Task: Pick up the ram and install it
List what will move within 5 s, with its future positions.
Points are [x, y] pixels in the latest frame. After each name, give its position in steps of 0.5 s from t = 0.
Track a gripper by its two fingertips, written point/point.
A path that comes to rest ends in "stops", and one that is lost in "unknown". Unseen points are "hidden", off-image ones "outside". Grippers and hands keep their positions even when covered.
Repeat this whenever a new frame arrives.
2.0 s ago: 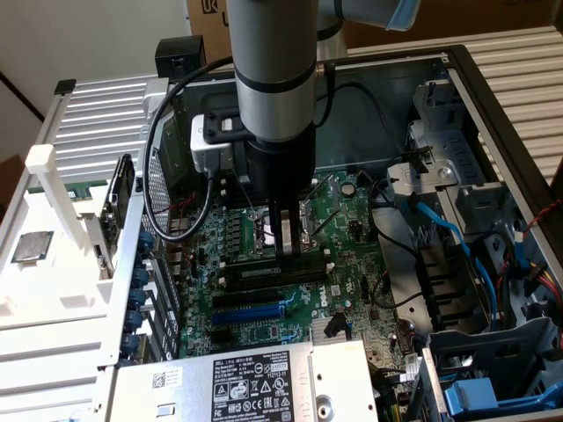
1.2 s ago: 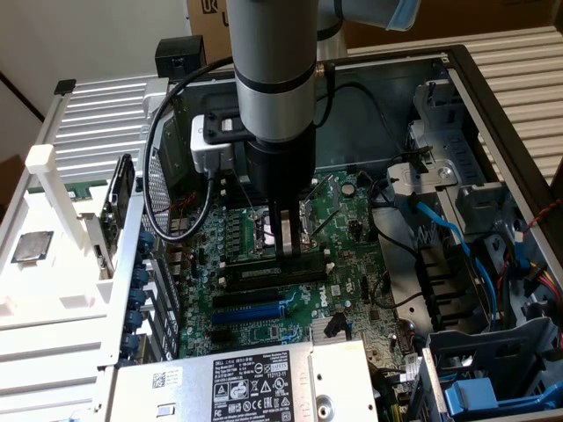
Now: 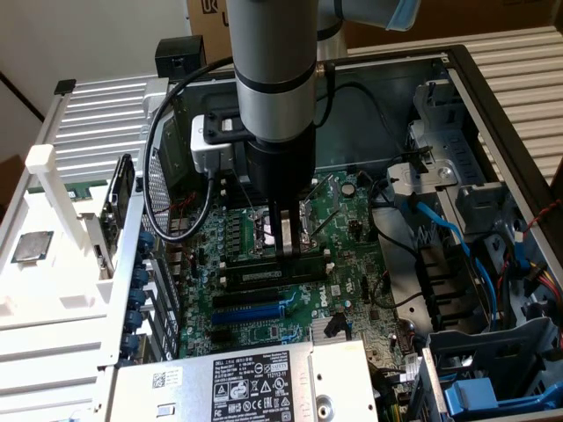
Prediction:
black robot gripper: [289, 276]/[288, 258] [289, 274]/[287, 256] [288, 271]/[287, 253] [288, 269]/[286, 251] [287, 267]/[286, 252] [286, 265]/[285, 253] [285, 264]/[285, 255] stops

